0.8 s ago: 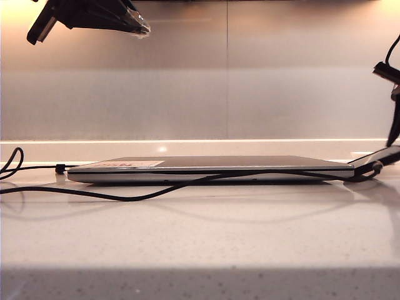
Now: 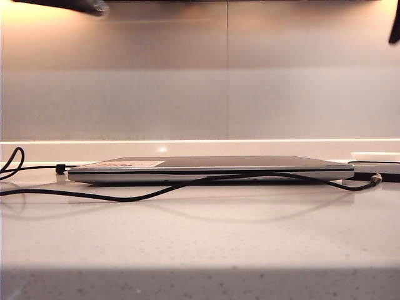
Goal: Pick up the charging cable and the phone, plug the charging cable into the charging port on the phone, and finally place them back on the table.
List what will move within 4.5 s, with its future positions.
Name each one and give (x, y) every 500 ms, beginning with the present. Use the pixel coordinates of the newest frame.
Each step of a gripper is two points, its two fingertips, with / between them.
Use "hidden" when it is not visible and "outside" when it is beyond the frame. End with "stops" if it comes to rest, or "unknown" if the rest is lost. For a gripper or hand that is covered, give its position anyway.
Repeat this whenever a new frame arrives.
robot's left gripper: (95, 11)/(97, 9) (44, 44)/(46, 42) (39, 81)/(41, 80) (43, 69)/(45, 68) outside outside outside stops
robot's right gripper: (398, 40)/(398, 40) outside outside outside outside outside outside outside outside outside

